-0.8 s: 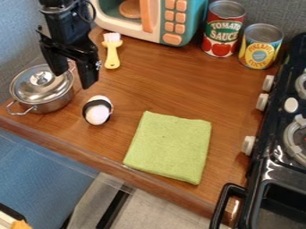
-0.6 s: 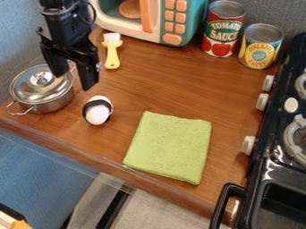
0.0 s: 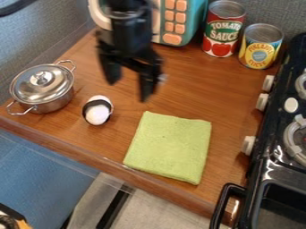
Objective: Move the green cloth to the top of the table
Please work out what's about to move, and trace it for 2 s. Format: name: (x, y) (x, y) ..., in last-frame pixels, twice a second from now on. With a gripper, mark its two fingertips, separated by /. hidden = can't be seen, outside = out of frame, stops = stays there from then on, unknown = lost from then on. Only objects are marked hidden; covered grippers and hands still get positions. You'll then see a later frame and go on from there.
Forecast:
green cloth: (169, 147) (172, 144) (188, 131) (205, 118) (221, 105)
black robot gripper: (113, 83)/(144, 100) (143, 117)/(179, 137) (163, 114)/(196, 133) (182, 111)/(213, 129) (201, 108)/(230, 125)

